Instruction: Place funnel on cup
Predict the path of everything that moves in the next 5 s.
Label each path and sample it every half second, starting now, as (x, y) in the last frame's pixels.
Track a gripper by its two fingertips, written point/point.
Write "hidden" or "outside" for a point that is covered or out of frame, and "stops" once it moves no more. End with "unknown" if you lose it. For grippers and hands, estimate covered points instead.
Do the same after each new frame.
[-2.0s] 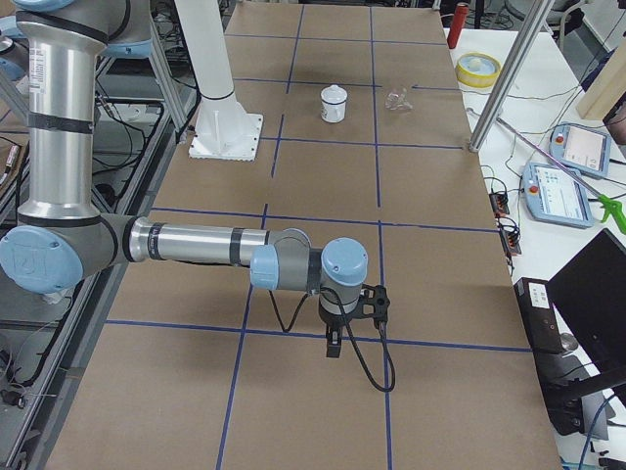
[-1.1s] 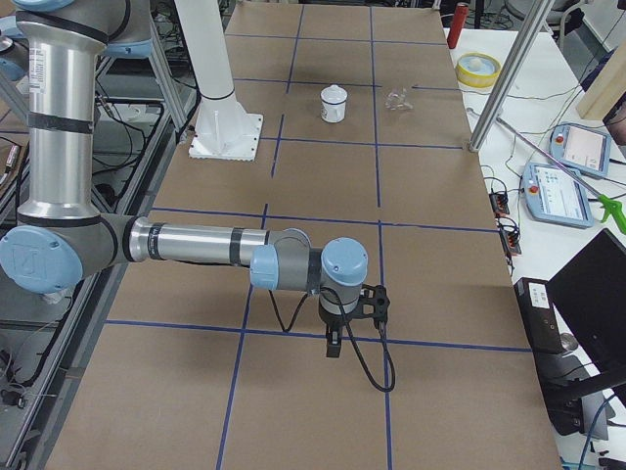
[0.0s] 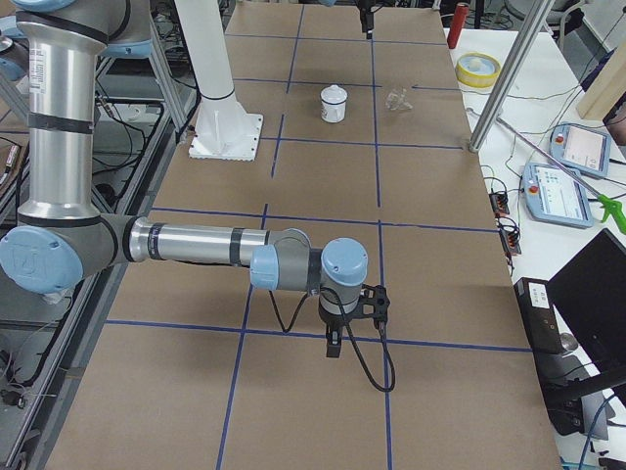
white round lid: (334, 92) (334, 92) (334, 92) (334, 92) (334, 92) (335, 90) (338, 79) (341, 68) (336, 82) (333, 89) (331, 90)
robot's left gripper: (362, 38)/(366, 44) (351, 60)/(358, 68) (339, 71)/(346, 82) (333, 81)/(339, 92) (331, 86)/(336, 96) (332, 90)/(334, 94) (337, 74)/(339, 78) (338, 59)/(341, 63) (334, 81)/(337, 84) (330, 86)/(333, 89) (327, 86)/(331, 90)

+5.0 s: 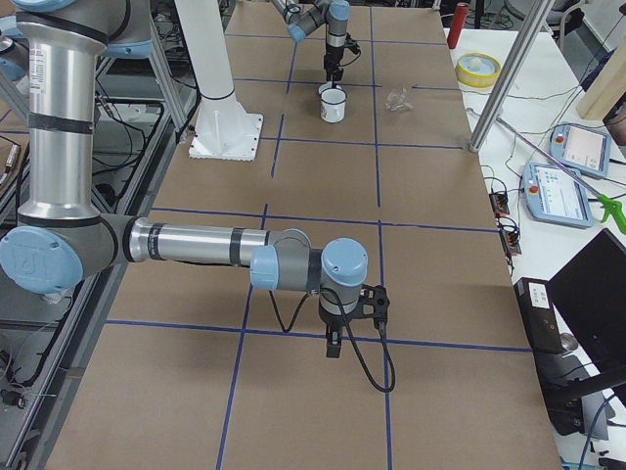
robot's left gripper: (327, 85)/(331, 90) (341, 71)/(353, 79) (366, 75)/(384, 73) (390, 82)/(408, 71) (397, 87)/(415, 75) (397, 91)/(414, 79) (397, 92)/(414, 81) (400, 92)/(413, 83) (402, 92)/(411, 86) (404, 92)/(410, 87) (408, 88)/(408, 88)

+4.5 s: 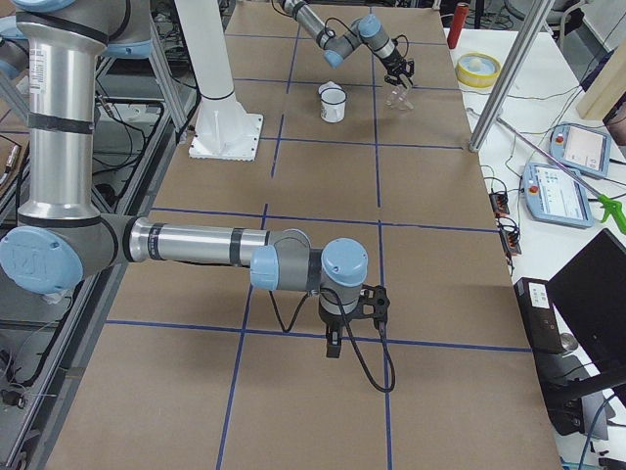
clear funnel: (398, 98) (397, 94) (397, 90) (387, 84) (369, 74) (352, 74) (335, 76) (332, 85) (332, 90) stops
robot's left gripper: (404, 92)/(410, 87) (408, 88)/(408, 88) (408, 82)/(409, 82) (398, 77)/(398, 76) (379, 67)/(380, 67) (355, 74)/(355, 74) (344, 74)/(344, 74) (343, 83)/(344, 83) (340, 91)/(343, 92) (333, 89)/(347, 93) (333, 76)/(345, 81)

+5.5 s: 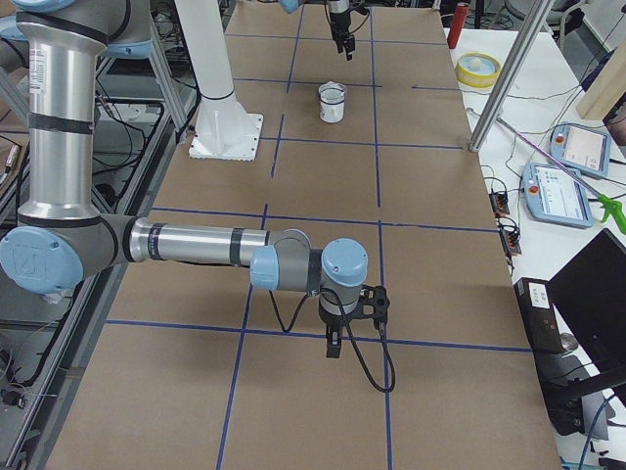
robot's left gripper: (340, 56)/(348, 63) (351, 35)/(355, 43) (352, 11)/(352, 19) outside/(342, 3) outside/(343, 2) outside/(347, 2) outside/(353, 0) outside outside stops

